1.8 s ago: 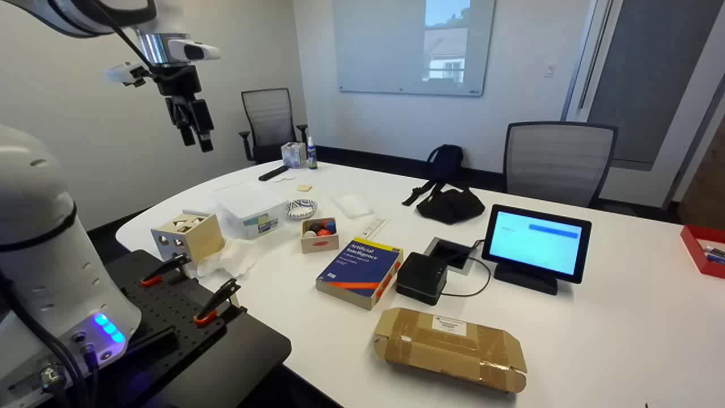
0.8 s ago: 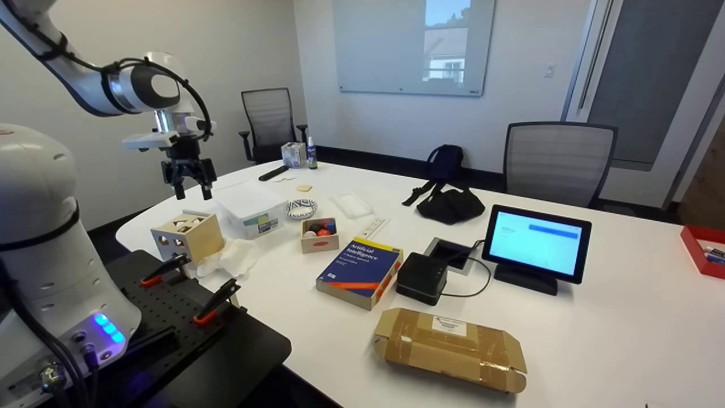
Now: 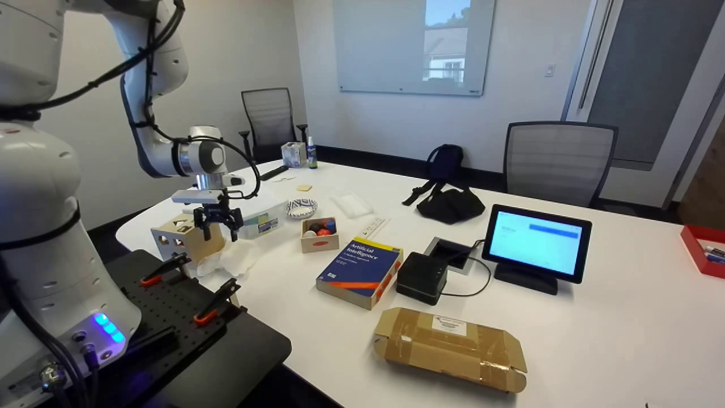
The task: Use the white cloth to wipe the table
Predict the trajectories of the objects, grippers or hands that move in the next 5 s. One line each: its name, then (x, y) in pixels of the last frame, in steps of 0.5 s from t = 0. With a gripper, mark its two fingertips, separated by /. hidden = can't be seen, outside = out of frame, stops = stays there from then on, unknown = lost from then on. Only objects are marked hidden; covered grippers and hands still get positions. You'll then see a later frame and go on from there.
white cloth: (225, 261) (225, 261) (227, 261) (251, 266) (282, 271) (280, 269) (267, 270) (289, 279) (291, 263) (283, 254) (283, 254)
gripper: (234, 241)/(209, 240) (235, 260)/(219, 259) (231, 263)/(229, 263) (260, 265)/(260, 265) (292, 271)/(292, 271) (287, 268)/(286, 268) (270, 276)/(269, 276) (292, 285)/(292, 285) (295, 266)/(295, 265) (274, 254)/(274, 254) (284, 251)/(283, 251)

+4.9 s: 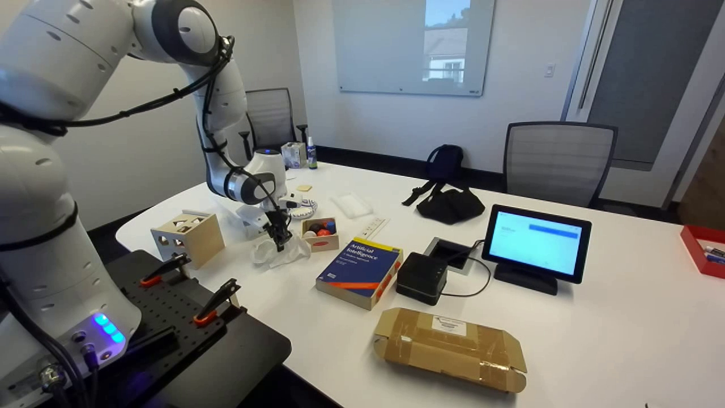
white cloth: (281, 253) (298, 261) (294, 266) (290, 264) (288, 258) (292, 274) (279, 266) (280, 264) (284, 276) (276, 275) (271, 271)
gripper: (281, 250)/(281, 250) (306, 264)/(306, 264) (299, 275)/(299, 275) (279, 262)/(279, 262) (301, 263)/(301, 263) (301, 283)/(301, 283) (277, 274)/(276, 274) (283, 266)/(283, 266) (290, 288)/(290, 288) (277, 284)/(276, 284) (265, 275)/(265, 275)

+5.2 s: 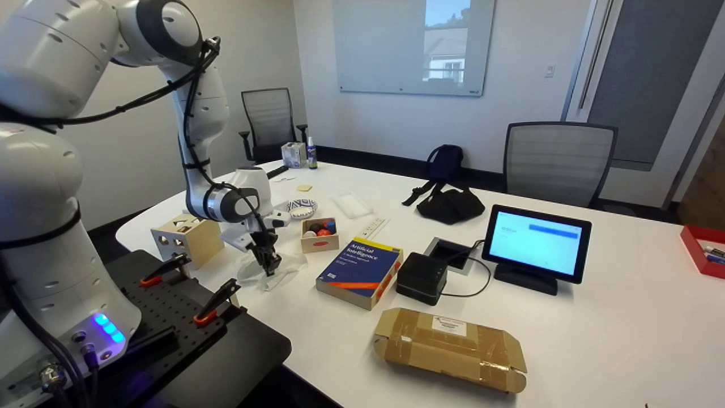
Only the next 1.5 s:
white cloth: (271, 271) (272, 273) (246, 265) (224, 257)
gripper: (271, 278)/(271, 277) (281, 288)/(280, 288) (245, 259)/(245, 258) (220, 259)/(215, 257)

